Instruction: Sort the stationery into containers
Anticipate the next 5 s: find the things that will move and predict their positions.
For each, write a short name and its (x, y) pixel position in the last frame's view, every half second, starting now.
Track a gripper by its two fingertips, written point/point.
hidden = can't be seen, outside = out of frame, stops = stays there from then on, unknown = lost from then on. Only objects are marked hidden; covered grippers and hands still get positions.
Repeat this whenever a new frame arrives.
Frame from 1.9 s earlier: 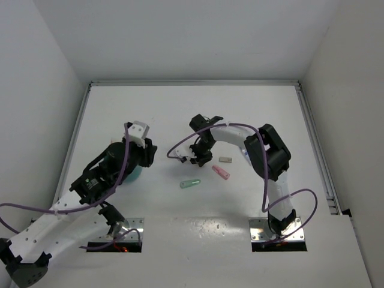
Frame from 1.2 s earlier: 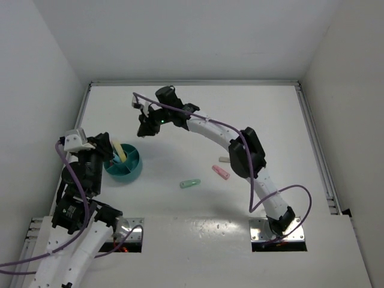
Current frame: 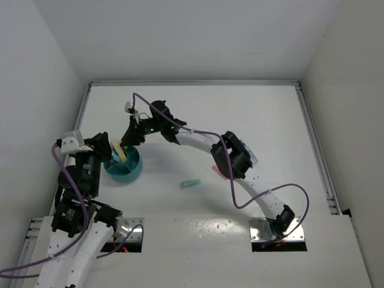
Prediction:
beige rectangular eraser: hidden hidden hidden hidden (226, 160) (226, 160) (226, 160) (212, 151) (170, 125) (132, 130) (124, 140)
robot's left gripper: (102, 132)/(106, 131) (102, 132)/(106, 131) (102, 132)/(106, 131) (107, 131)/(107, 131) (106, 132)/(122, 130) (109, 132)/(125, 131) (109, 132)/(125, 131) (110, 132)/(126, 131) (108, 132)/(124, 131) (104, 132)/(120, 130) (104, 132)/(120, 130)
robot's right gripper: (122, 144)/(122, 142) (124, 146)/(125, 144) (127, 147)/(127, 143) (134, 132)/(135, 131) (206, 130)/(207, 126) (225, 157)/(226, 146) (224, 161)/(226, 152) (224, 162)/(224, 161) (171, 119)/(172, 117) (128, 129)/(128, 128) (122, 138)/(122, 136)

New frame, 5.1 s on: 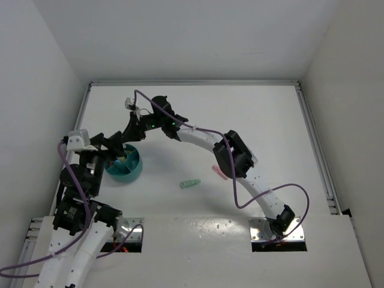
beige rectangular eraser: (123, 141) (124, 147) (124, 145) (125, 145) (127, 146) (128, 149) hidden (130, 150) (130, 150) hidden hidden
robot's left gripper: (103, 132)/(120, 130) (104, 132)/(120, 130) (104, 132)/(120, 130) (104, 132)/(120, 130) (104, 132)/(120, 130) (108, 132)/(116, 131) (159, 144)/(168, 145) (188, 170)/(193, 175) (186, 174)/(193, 184) (187, 177)/(192, 185) (190, 180)/(193, 185)
robot's right gripper: (121, 140)/(121, 139) (121, 143)/(121, 142) (121, 140)/(122, 139) (124, 140)/(124, 139) (125, 143)/(126, 140) (127, 141)/(127, 141) (178, 101)/(181, 97) (229, 148)/(229, 148) (232, 142)/(240, 136) (235, 141)/(243, 135) (236, 139)/(245, 133)

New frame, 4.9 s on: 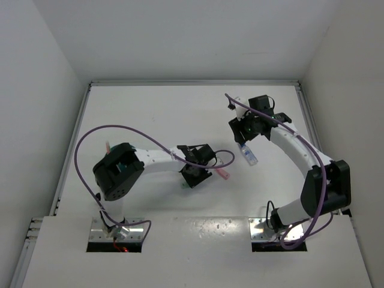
robot's left gripper: (190, 180)/(193, 185) (174, 147)/(179, 149) (122, 159)/(126, 156) (115, 161)/(119, 157) (115, 166)/(119, 163) (113, 167)/(118, 164) (112, 166)/(117, 164) (112, 166)/(117, 163) (110, 167)/(119, 162) (132, 156)/(132, 156) (200, 159)/(213, 161)
robot's right gripper: (236, 139)/(245, 133) (235, 141)/(243, 135) (233, 142)/(240, 136) (232, 143)/(239, 138) (232, 144)/(239, 138) (232, 144)/(239, 138) (231, 145)/(238, 140) (231, 147)/(238, 141) (231, 147)/(237, 141) (234, 144)/(234, 144) (240, 142)/(240, 142)

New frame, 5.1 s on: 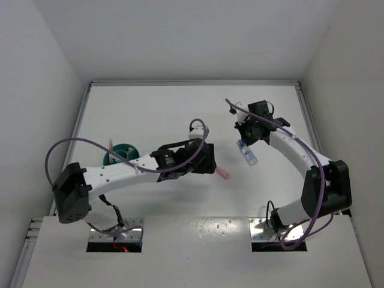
pink highlighter: (221, 172) (221, 172) (221, 172) (221, 172) (217, 171) (206, 166) hidden hidden hidden hidden hidden
robot's left gripper: (202, 163)/(215, 164) (220, 167)/(232, 161) (214, 176)/(225, 169) (213, 174)/(223, 168) (216, 172)/(219, 170) (189, 155)/(194, 152) (125, 152)/(130, 149) (120, 156)/(125, 154) (122, 161)/(127, 159) (118, 163)/(123, 161) (115, 164)/(123, 160)
robot's right gripper: (243, 140)/(243, 140) (250, 133)/(260, 129) (252, 132)/(261, 128) (252, 131)/(263, 127) (253, 129)/(263, 125) (254, 132)/(254, 132) (248, 136)/(249, 135) stops

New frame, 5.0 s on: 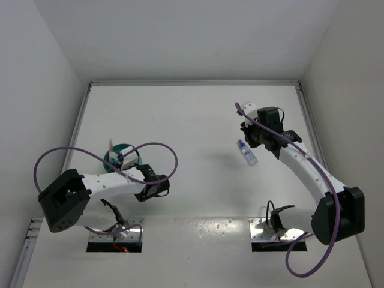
clear bottle with blue cap: (247, 152) (247, 152) (247, 152) (245, 153) (236, 154) (182, 142) (135, 146) (128, 144) (130, 146) hidden hidden
robot's left gripper: (115, 164)/(123, 160) (129, 157)/(129, 157) (164, 148)/(189, 149) (153, 132)/(177, 133) (141, 136)/(164, 136) (127, 148)/(149, 142) (116, 147)/(136, 139) (116, 148)/(136, 141) (117, 150)/(137, 144) stops
robot's right gripper: (246, 138)/(247, 138) (246, 138)/(247, 138) (241, 150)/(251, 143) (241, 153)/(248, 148) (230, 151)/(233, 148) (153, 143)/(153, 139) (129, 146)/(128, 143) (123, 144)/(122, 141) stops

